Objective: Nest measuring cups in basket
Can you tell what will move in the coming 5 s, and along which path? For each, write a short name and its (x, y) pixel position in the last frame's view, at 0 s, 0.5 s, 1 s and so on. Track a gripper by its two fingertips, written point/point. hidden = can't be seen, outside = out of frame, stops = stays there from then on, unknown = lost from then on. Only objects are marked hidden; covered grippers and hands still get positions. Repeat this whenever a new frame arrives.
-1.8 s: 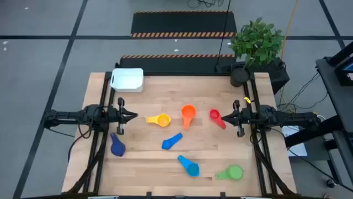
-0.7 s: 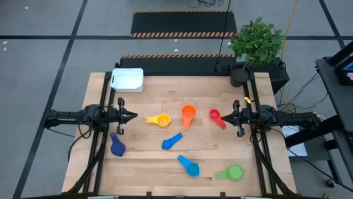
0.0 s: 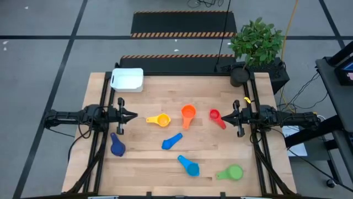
robot's left gripper: (138, 115)/(138, 116) (138, 115)/(138, 116) (138, 115)/(138, 116) (138, 115)/(138, 116) (138, 115)/(138, 116) (136, 113)/(136, 114) (132, 109)/(132, 110) (125, 88)/(125, 89) (147, 84)/(147, 85) (157, 92)/(157, 93) (156, 90)/(157, 91)
robot's right gripper: (221, 120)/(221, 120) (221, 120)/(221, 120) (221, 120)/(221, 120) (221, 120)/(221, 120) (221, 120)/(221, 120) (221, 120)/(221, 120) (221, 120)/(221, 120) (221, 120)/(221, 120) (221, 120)/(221, 120) (224, 116)/(224, 116) (225, 108)/(225, 108)

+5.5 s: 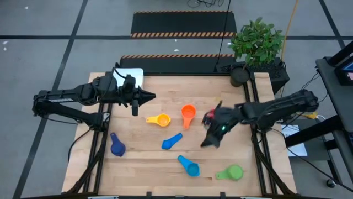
green measuring cup: (231, 173) (231, 173) (231, 173) (231, 173) (231, 173) (231, 173) (230, 174) (229, 175) (205, 148) (187, 114) (189, 95)
robot's right gripper: (201, 149)/(201, 149) (215, 172)/(212, 167) (217, 177)/(211, 171) (218, 177)/(212, 172) (222, 178)/(216, 174) (223, 179)/(218, 175) (221, 179)/(219, 178) (214, 175)/(214, 175) (197, 143)/(197, 143) (194, 97)/(194, 97) (195, 83)/(195, 83)

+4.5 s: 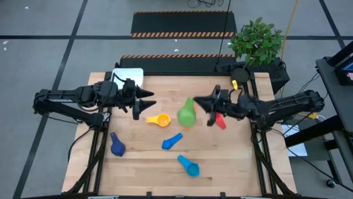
green measuring cup: (187, 114) (189, 95) (189, 96) (189, 97) (188, 97) (183, 94) (175, 94) (170, 97) (168, 103) (169, 107) (170, 107)
robot's left gripper: (154, 93)/(157, 101) (154, 89)/(157, 94) (179, 90)/(181, 99) (190, 79)/(195, 90) (191, 84)/(193, 88) (189, 83)/(189, 83) (177, 83)/(177, 83) (176, 88)/(176, 88) (175, 95)/(175, 95) (175, 100)/(175, 100) (175, 99)/(175, 100)
robot's right gripper: (194, 97)/(194, 97) (195, 83)/(195, 83) (194, 86)/(194, 86) (195, 85)/(195, 85) (196, 83)/(196, 83) (195, 84)/(196, 82) (200, 84)/(204, 80) (181, 99)/(184, 93) (185, 100)/(187, 93) (179, 104)/(180, 97) (179, 102)/(179, 101)

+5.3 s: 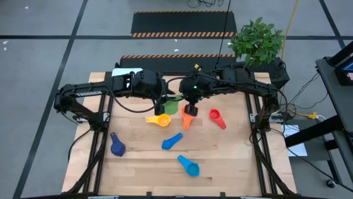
green measuring cup: (172, 106) (191, 97) (209, 91) (215, 94) (215, 96) (210, 100) (196, 102) (190, 100) (192, 102) stops
orange measuring cup: (188, 115) (188, 115) (188, 115) (189, 115) (191, 113) (192, 107) stops
robot's left gripper: (174, 92)/(175, 97) (170, 96)/(174, 104) (181, 118)/(182, 123) (180, 125)/(181, 128) (196, 122)/(197, 124) (195, 117)/(196, 119) (171, 120)/(173, 122) (165, 131)/(168, 134) (166, 130)/(169, 133) (171, 126)/(173, 128) (173, 125)/(176, 127)
robot's right gripper: (184, 98)/(184, 98) (204, 89)/(204, 89) (220, 83)/(220, 82) (228, 86)/(228, 86) (229, 87)/(229, 87) (226, 91)/(226, 91) (204, 96)/(204, 96) (200, 95)/(200, 95) (202, 98)/(202, 98) stops

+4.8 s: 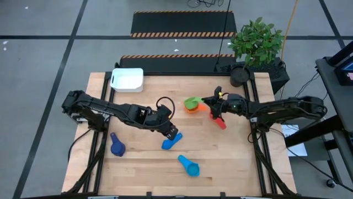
robot's right gripper: (202, 99)/(202, 98) (200, 100)/(200, 100) (200, 103)/(201, 98) (201, 106)/(203, 99) (204, 108)/(207, 100) (209, 106)/(214, 97) (201, 108)/(202, 95) (201, 112)/(202, 99) (199, 112)/(201, 100) (200, 113)/(201, 103) (201, 111)/(202, 105)

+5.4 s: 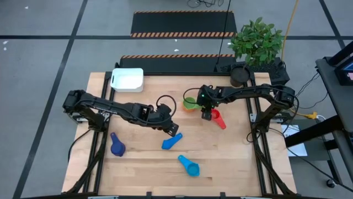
robot's left gripper: (172, 123)/(174, 125) (171, 123)/(173, 125) (159, 126)/(161, 128) (138, 122)/(145, 128) (123, 129)/(129, 134) (113, 136)/(118, 139) (111, 138)/(114, 141) (122, 143)/(124, 145) (118, 144)/(122, 146) (113, 141)/(121, 143) (117, 141)/(125, 143)
robot's right gripper: (201, 110)/(202, 106) (201, 111)/(202, 106) (202, 114)/(206, 106) (200, 122)/(207, 117) (195, 127)/(202, 123) (195, 129)/(202, 124) stops

